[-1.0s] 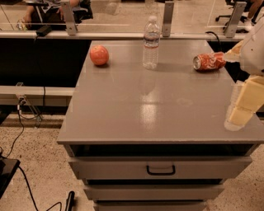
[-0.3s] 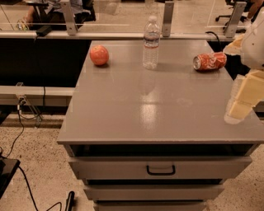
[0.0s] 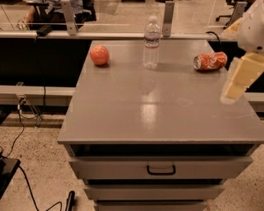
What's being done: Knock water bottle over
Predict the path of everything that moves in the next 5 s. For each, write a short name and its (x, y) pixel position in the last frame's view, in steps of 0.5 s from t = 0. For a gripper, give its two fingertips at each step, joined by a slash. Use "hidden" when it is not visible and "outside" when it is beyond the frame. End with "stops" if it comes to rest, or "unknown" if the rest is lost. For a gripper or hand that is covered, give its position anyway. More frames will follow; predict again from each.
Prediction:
robot gripper with yellow fingers: (226, 101)/(223, 34) (220, 78)/(219, 18) (221, 75)/(221, 13) (210, 68)/(217, 9) (191, 56)/(205, 6) (172, 47)/(190, 6) (159, 44)/(179, 11) (152, 46)/(173, 17) (147, 47)/(168, 20) (143, 46)/(161, 24) (144, 44)/(158, 27)

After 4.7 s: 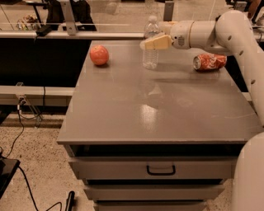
clear plastic water bottle: (151, 44) (154, 44) (156, 44) (158, 45) (161, 50) (164, 55) (162, 62) (158, 67) (156, 71) (156, 75) (157, 83)
robot gripper with yellow fingers: (142, 45)/(159, 25) (145, 44)/(158, 28) (148, 43)/(158, 30) (151, 45)/(157, 34) (152, 52)/(155, 40) (154, 60)/(153, 46) (153, 69)/(150, 54) (151, 77)/(147, 62) (149, 82)/(146, 67) (151, 87)/(145, 68) (155, 96)/(144, 67)

